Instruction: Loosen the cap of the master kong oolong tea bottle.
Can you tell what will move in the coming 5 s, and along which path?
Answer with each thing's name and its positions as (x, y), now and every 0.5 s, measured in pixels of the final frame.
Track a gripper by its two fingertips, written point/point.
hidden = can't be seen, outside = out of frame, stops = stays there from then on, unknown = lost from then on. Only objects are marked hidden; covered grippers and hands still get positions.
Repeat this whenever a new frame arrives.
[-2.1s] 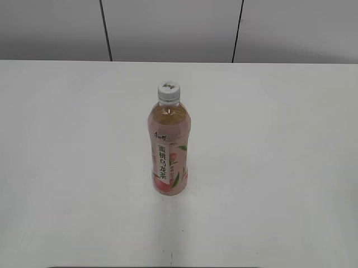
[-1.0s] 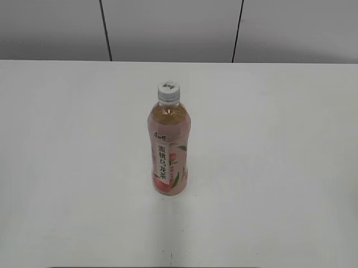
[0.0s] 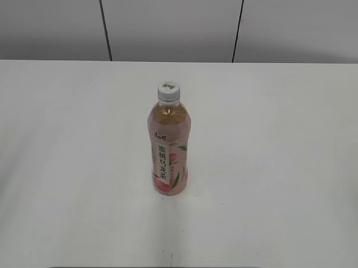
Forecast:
pink oolong tea bottle: (169, 143) (169, 143) (169, 143) (169, 143) (169, 143) (169, 143) (169, 143) (169, 142) (167, 138) (144, 125) (140, 125)
white bottle cap: (169, 90) (169, 90) (169, 90) (169, 90) (169, 90) (169, 90) (169, 90) (168, 89) (166, 86) (139, 74) (134, 73)
robot's left gripper: outside outside (36, 93)/(51, 99) (90, 130)/(109, 148) (138, 134)/(154, 159) (154, 119)/(171, 142) (164, 128)/(180, 149) (175, 125)/(188, 142) (177, 126)/(186, 141) (150, 111)/(161, 123) (147, 115)/(159, 126)

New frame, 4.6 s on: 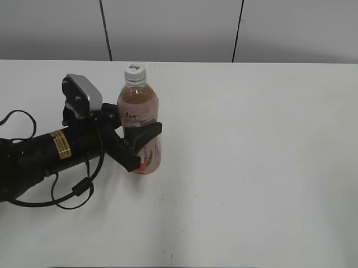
robot's right gripper: outside outside (234, 69)/(256, 61) (141, 57)/(166, 52) (133, 69)/(158, 64) (120, 65)/(145, 62) (118, 71)/(143, 69) (121, 71)/(139, 70) (122, 74)/(136, 67) (126, 77)/(128, 64) (128, 79)/(120, 65)

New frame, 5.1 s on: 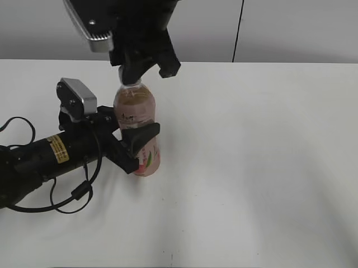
robot's right gripper: (129, 79)/(119, 65) (125, 77)/(117, 66) (100, 40)/(106, 25) (137, 25)/(159, 22) (118, 58)/(151, 57) (113, 73)/(145, 73) (121, 75)/(139, 73) (126, 81)/(131, 68) (132, 82)/(120, 69) (122, 91)/(110, 64) (104, 74)/(126, 54)

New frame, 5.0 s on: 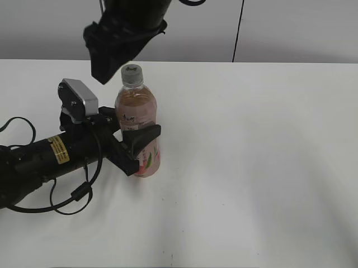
robot's right gripper: (104, 74)/(126, 54) (106, 42)/(146, 46) (111, 55)/(150, 57) (110, 66)/(146, 68) (122, 76)/(141, 76) (124, 82)/(136, 72) (129, 86)/(125, 72) (135, 85)/(121, 72) (137, 81)/(119, 73) (138, 79)/(120, 71) (135, 83)/(119, 69)

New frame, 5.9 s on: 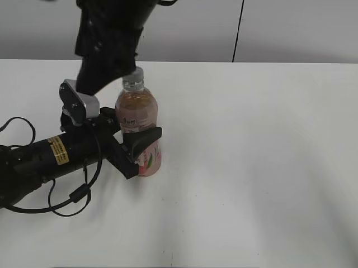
white bottle cap: (133, 74) (133, 74) (133, 74) (133, 74) (132, 73) (132, 71) (137, 63) (170, 59) (208, 100) (246, 140) (277, 174)
robot's right gripper: (88, 83)/(84, 52) outside (118, 49)/(157, 52) (113, 60)/(152, 64) (109, 73)/(143, 76) (120, 74)/(139, 75) (119, 63)/(138, 64) (169, 68)/(186, 67) (293, 147)/(310, 145) (282, 167)/(298, 166) (267, 173)/(293, 172)

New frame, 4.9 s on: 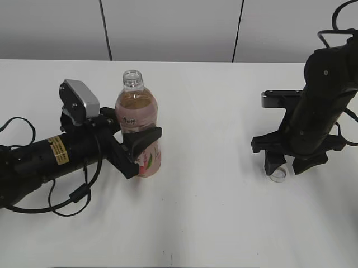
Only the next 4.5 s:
robot's left gripper: (148, 117)/(160, 129) (145, 121)/(161, 138) (129, 123)/(146, 140) (120, 131)/(137, 149) (36, 87)/(60, 92) outside/(16, 87) outside outside outside outside
robot's right gripper: (270, 173)/(294, 171) (263, 173)/(291, 173) (264, 176)/(293, 176) (268, 184)/(298, 183) (272, 174)/(302, 172) (277, 166)/(309, 165) (327, 148)/outside outside outside outside

